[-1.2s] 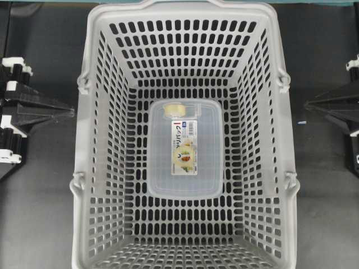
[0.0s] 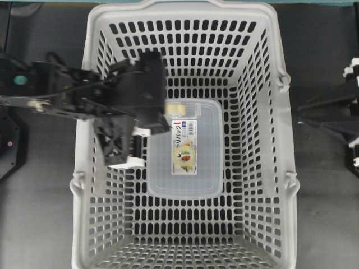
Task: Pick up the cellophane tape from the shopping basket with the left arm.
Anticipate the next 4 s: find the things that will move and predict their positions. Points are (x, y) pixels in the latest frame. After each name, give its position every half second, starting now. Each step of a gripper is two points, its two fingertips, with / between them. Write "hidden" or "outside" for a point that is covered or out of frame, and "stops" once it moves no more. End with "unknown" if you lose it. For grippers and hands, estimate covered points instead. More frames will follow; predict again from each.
yellowish cellophane tape roll: (184, 156) (184, 156) (184, 156) (184, 156) (186, 152) (188, 148) (188, 143) (188, 139) (188, 136)
robot's left gripper: (168, 126)/(167, 130) (182, 122)/(180, 155) (190, 132)/(187, 173) (187, 137)/(184, 176) (187, 145)/(184, 169) (192, 139)/(190, 163) (193, 119)/(191, 148) (192, 121)/(191, 149) (191, 122)/(190, 150)
robot's right gripper: (313, 129)/(311, 106) (318, 140)/(314, 91) (319, 139)/(315, 90) (320, 139)/(316, 90) (320, 139)/(316, 90) (320, 139)/(316, 90) (323, 139)/(318, 90) (324, 139)/(319, 89) (327, 137)/(322, 87)

